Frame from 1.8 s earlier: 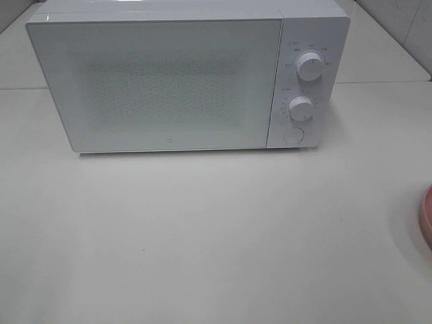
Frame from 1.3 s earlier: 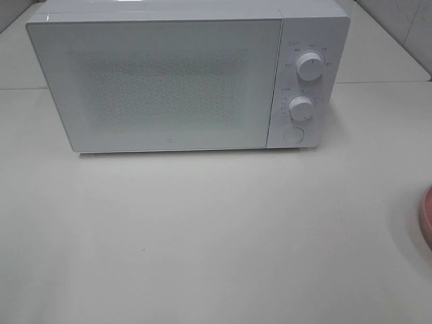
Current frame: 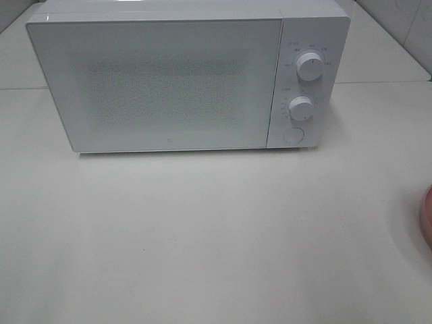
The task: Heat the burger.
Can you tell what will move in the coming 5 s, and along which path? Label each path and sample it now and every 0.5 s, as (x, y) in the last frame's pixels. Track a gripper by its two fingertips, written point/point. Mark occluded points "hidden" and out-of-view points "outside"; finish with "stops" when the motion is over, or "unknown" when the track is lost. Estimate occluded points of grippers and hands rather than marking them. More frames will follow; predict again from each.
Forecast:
black robot gripper: outside (412, 63)/(413, 55) (408, 79)/(410, 74) (390, 114)/(390, 110) (364, 134)/(364, 129) (340, 140)/(339, 134) (315, 146)/(314, 140) (314, 138)/(313, 133) (298, 144)/(298, 139) (295, 136)/(295, 130) (292, 137)/(292, 132)

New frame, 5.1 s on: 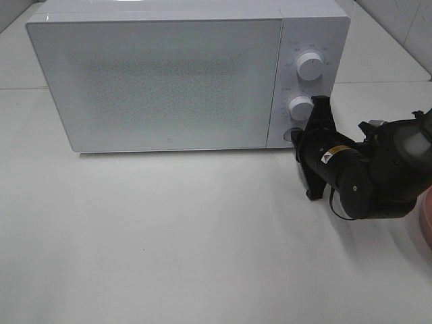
white microwave door: (162, 85) (162, 85) (146, 123) (128, 136) (110, 150) (103, 155) stops
black robot gripper: (292, 138)/(292, 132) (289, 136)/(290, 130) (287, 136)/(288, 131) (287, 138)/(288, 132) (288, 140)/(288, 134) (291, 146)/(289, 140) (302, 155)/(302, 151) (329, 182)/(329, 173) (358, 215)/(355, 206) (378, 269)/(371, 254) (412, 289)/(402, 273)

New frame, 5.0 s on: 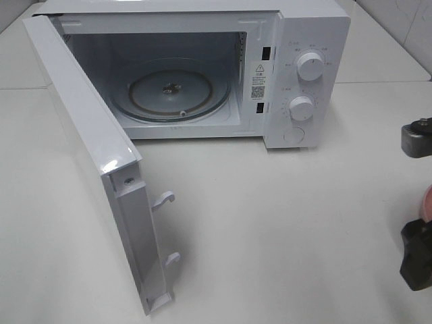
black robot gripper: (412, 289)/(402, 273) (427, 243)/(431, 233) (406, 234)/(431, 228) (406, 217)/(431, 211) (404, 225)/(431, 217) (402, 234)/(431, 223) (403, 239)/(431, 229) (407, 247)/(431, 237) (422, 245)/(431, 238) (428, 247)/(431, 241) (429, 250)/(431, 244)

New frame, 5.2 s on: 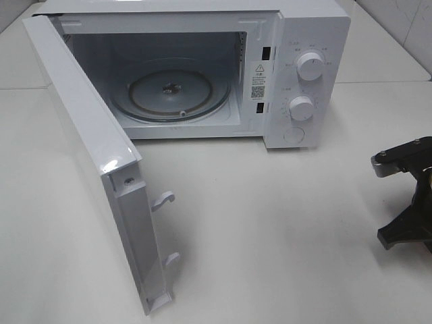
pink plate: hidden hidden hidden hidden hidden hidden (427, 172) (418, 174) (400, 178) (370, 178) (326, 175)
burger: hidden hidden hidden hidden hidden hidden hidden hidden (421, 146) (385, 145) (327, 140)
black robot gripper: (430, 251)/(431, 244) (430, 249)/(431, 243) outside outside outside outside (429, 207)/(431, 200) (425, 211)/(427, 202) (414, 215)/(416, 205) (390, 214)/(392, 203) (356, 208)/(357, 197)

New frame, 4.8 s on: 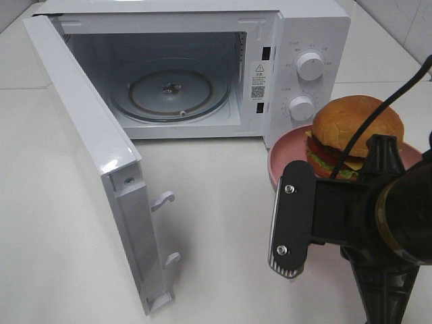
pink plate: (348, 174) (293, 175) (258, 161) (234, 130) (225, 142) (208, 157) (194, 136) (182, 130) (170, 124) (164, 122) (163, 117)
burger: (355, 142) (285, 137) (247, 121) (224, 88) (212, 106) (197, 122) (186, 101) (173, 97) (161, 92) (154, 92) (154, 88)
black robot gripper: (373, 209)/(374, 198) (331, 206)/(332, 195) (300, 193)/(302, 183) (281, 163)/(283, 154) (271, 172)/(273, 163) (259, 184)/(261, 176) (246, 160)/(248, 151) (230, 151)/(232, 142) (215, 141)/(217, 133) (206, 136)/(208, 128) (204, 129)/(206, 121)

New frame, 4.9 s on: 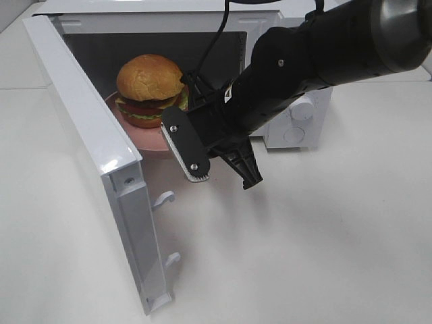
pink plate: (161, 120) (171, 107) (167, 104) (163, 100) (159, 97) (164, 89) stops
burger: (151, 91) (166, 76) (161, 74) (156, 72) (151, 70) (157, 67) stops
black robot gripper: (201, 132)/(203, 124) (213, 118)/(215, 111) (207, 115)/(209, 107) (200, 111)/(202, 104) (194, 107)/(196, 101) (194, 101)/(196, 95) (199, 108)/(199, 95) (209, 123)/(205, 102) (228, 148)/(223, 118) (268, 174)/(276, 136) (331, 207)/(363, 157)

